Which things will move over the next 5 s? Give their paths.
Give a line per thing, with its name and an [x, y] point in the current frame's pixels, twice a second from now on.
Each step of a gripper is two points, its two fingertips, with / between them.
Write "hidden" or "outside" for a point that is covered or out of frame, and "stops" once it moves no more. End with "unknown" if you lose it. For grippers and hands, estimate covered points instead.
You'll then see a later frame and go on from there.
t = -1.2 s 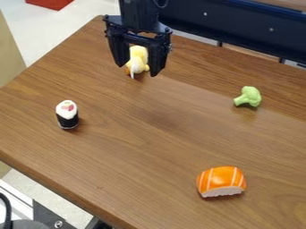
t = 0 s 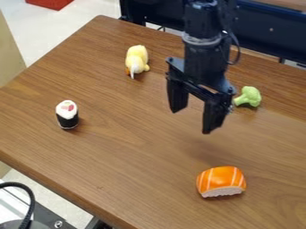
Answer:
orange salmon sushi toy: [221, 182] [221, 182] [221, 182] [221, 182] [221, 182] [216, 174] [212, 159] [197, 124] [169, 85] [156, 81] [156, 92]
black robot gripper: [176, 111]/[208, 132] [193, 125]/[224, 151] [193, 156]/[223, 188] [196, 169]/[224, 203] [200, 170]/[225, 203] [202, 169]/[221, 195] [198, 158]/[221, 179] [182, 129]/[209, 143] [156, 93]/[183, 101] [144, 87]/[170, 95] [141, 97]/[170, 106]

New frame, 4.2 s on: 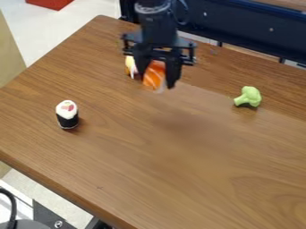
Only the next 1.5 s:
orange salmon sushi toy: [156, 74] [156, 85] [156, 97] [158, 103]
black robot gripper: [145, 81]/[170, 88] [143, 91]/[170, 99] [140, 101]/[170, 110] [139, 101]/[171, 111]

